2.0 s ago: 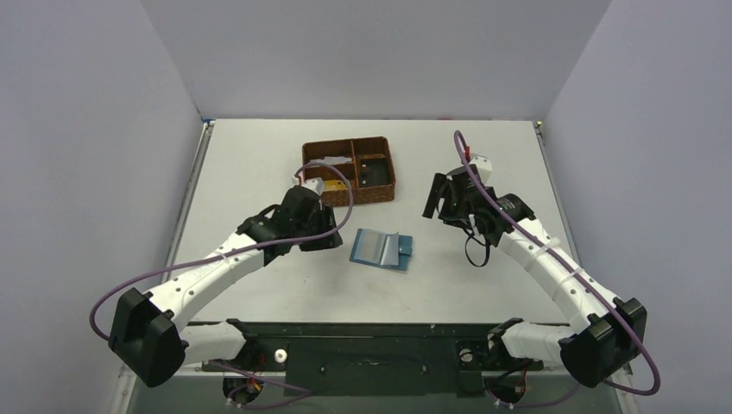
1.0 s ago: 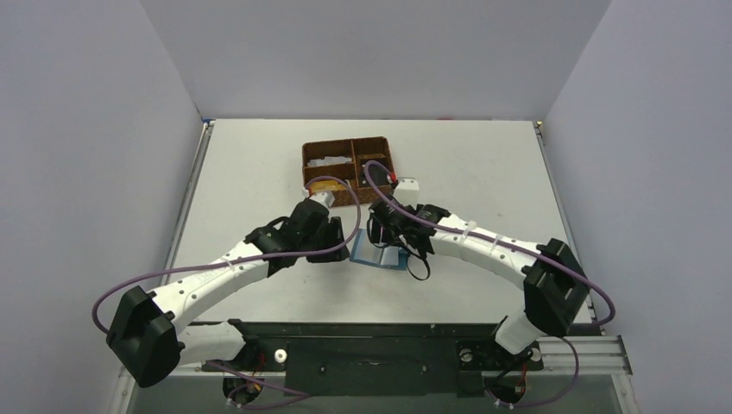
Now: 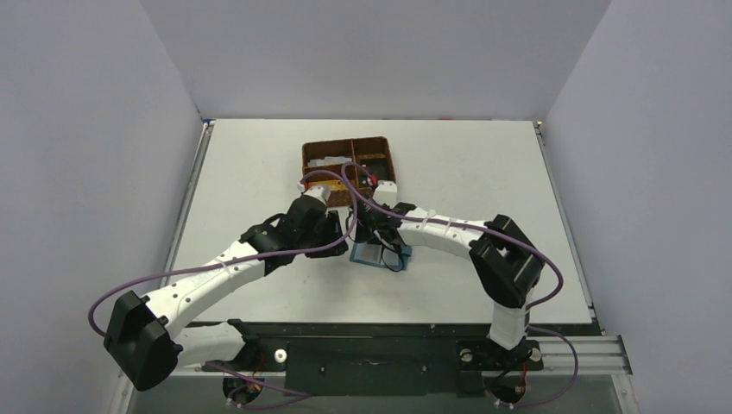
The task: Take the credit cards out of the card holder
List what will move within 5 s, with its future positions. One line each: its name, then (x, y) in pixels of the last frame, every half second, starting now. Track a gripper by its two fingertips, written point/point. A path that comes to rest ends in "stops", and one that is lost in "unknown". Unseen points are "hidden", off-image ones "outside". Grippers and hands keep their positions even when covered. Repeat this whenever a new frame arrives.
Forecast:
blue card holder: (381, 249) (381, 249) (379, 249) (378, 248) (375, 248) (374, 252) (372, 259) (370, 262) stops
gold credit card with black stripe: hidden hidden hidden hidden hidden (361, 250) (359, 259) (357, 263) (354, 266) stops
robot's left gripper: (334, 248)/(346, 246) (334, 247)/(346, 246) (330, 246)/(342, 244) (329, 246)/(341, 244) (328, 251)/(340, 249) (330, 255)/(340, 253) (341, 259)/(344, 259) (349, 259)/(349, 259) stops
robot's right gripper: (363, 236)/(379, 237) (369, 242)/(382, 243) (367, 241)/(382, 243) (361, 243)/(377, 245) (365, 244)/(375, 246) (375, 248)/(375, 248) (366, 256)/(366, 256) (362, 262)/(362, 262) (362, 258)/(368, 259) stops

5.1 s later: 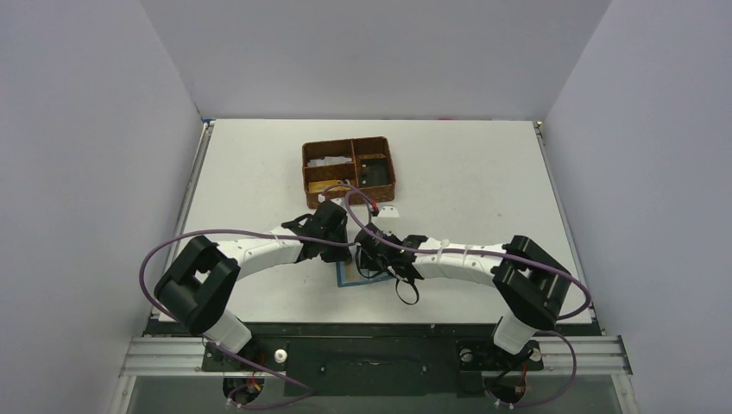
robot's left gripper: (352, 258)/(352, 258) (351, 259)/(351, 259) (352, 259)/(352, 259) (357, 261)/(357, 261) (364, 262)/(364, 262) (370, 261)/(370, 261) (378, 265)/(378, 265) (370, 251)/(370, 251) (350, 254)/(350, 254) (346, 261)/(346, 261) (349, 263)/(349, 263)
robot's right gripper: (363, 259)/(371, 259) (373, 257)/(374, 257) (374, 261)/(374, 261) (368, 263)/(368, 263) (369, 262)/(371, 262) (384, 252)/(389, 254) (393, 260)/(398, 261) (379, 261)/(384, 262) (363, 261)/(367, 261) stops

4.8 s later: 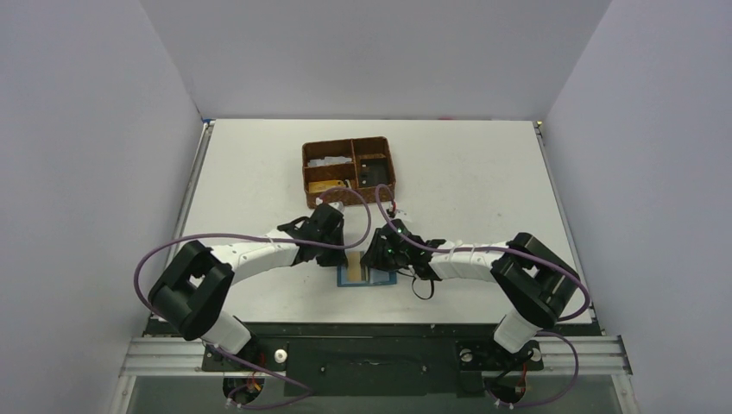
robot's right gripper: (361, 262)/(365, 263) (363, 262)/(366, 263) (366, 262)/(367, 263) (368, 262)/(368, 262) (372, 261)/(372, 261) (374, 261)/(374, 261) (377, 262)/(379, 262) (370, 266)/(372, 267) stops

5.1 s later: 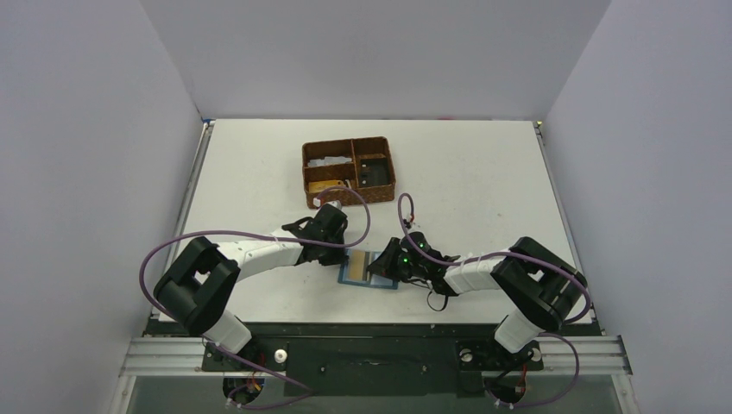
gold credit card with black stripe: (359, 265) (359, 265) (359, 265) (361, 265) (364, 266) (366, 266) (361, 266) (360, 266) (363, 265) (370, 264) (378, 265)
robot's right gripper: (367, 269)/(368, 270) (366, 269)/(367, 269) (366, 269)/(367, 269) (369, 268)/(369, 268) (374, 269)/(374, 269) (377, 270)/(377, 270) (370, 267)/(370, 267) (369, 268)/(369, 268) (372, 267)/(372, 267) (379, 267)/(379, 267) (387, 268)/(387, 268)

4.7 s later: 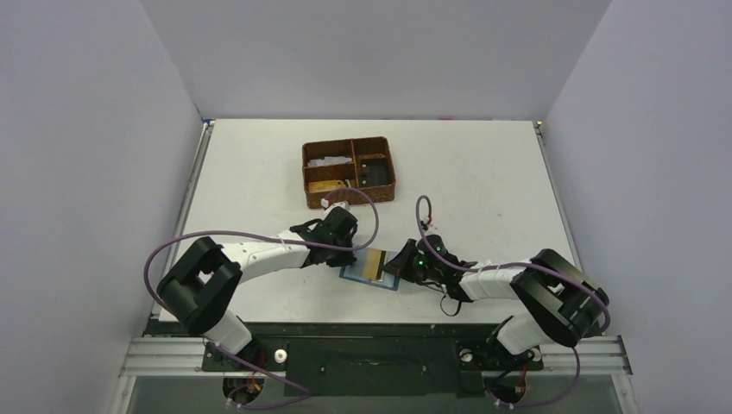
gold credit card with black stripe: (375, 264) (381, 265) (381, 260) (376, 250) (367, 243) (357, 231) (347, 217) (338, 203) (332, 194) (331, 181) (330, 181)
robot's left gripper: (353, 262)/(353, 262) (353, 262)/(353, 262) (350, 264)/(350, 264) (352, 245)/(361, 243) (354, 238)/(362, 235) (363, 236)/(366, 234) (360, 233)/(360, 233) (340, 201)/(340, 201) (326, 186)/(326, 186) (326, 176)/(326, 176) (321, 174)/(321, 174)
robot's right gripper: (384, 268)/(384, 268) (390, 267)/(390, 267) (389, 262)/(389, 262) (382, 252)/(382, 252) (375, 244)/(375, 244) (372, 241)/(372, 241) (375, 229)/(390, 236) (402, 223)/(424, 233) (443, 192)/(468, 206) (456, 189)/(481, 201) (456, 174)/(481, 186)

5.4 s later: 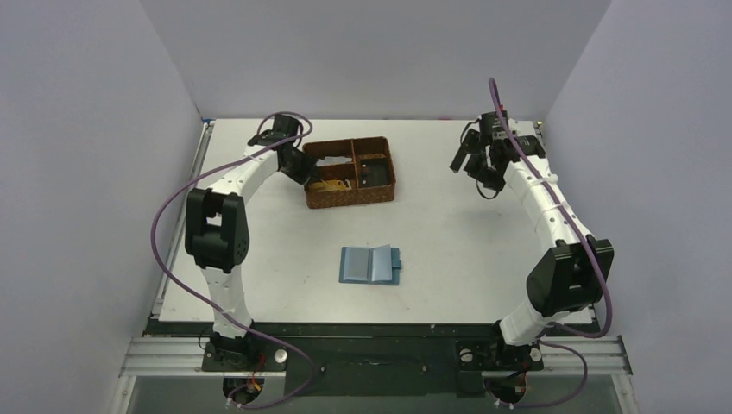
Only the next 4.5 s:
robot's left gripper: (322, 179)/(322, 179) (323, 180)/(325, 177) (322, 173)/(328, 165) (323, 180)/(333, 171) (313, 224)/(324, 218) (306, 260)/(318, 256) (309, 263)/(321, 259) (310, 263)/(322, 259) (313, 265)/(324, 261) (327, 262)/(328, 261)
robot's right gripper: (456, 170)/(480, 183) (454, 171)/(478, 183) (451, 172)/(474, 183) (427, 183)/(453, 191) (380, 231)/(405, 233) (344, 261)/(365, 261) (348, 261)/(367, 262) (350, 264)/(367, 265) (354, 262)/(360, 262) (360, 264)/(360, 264)

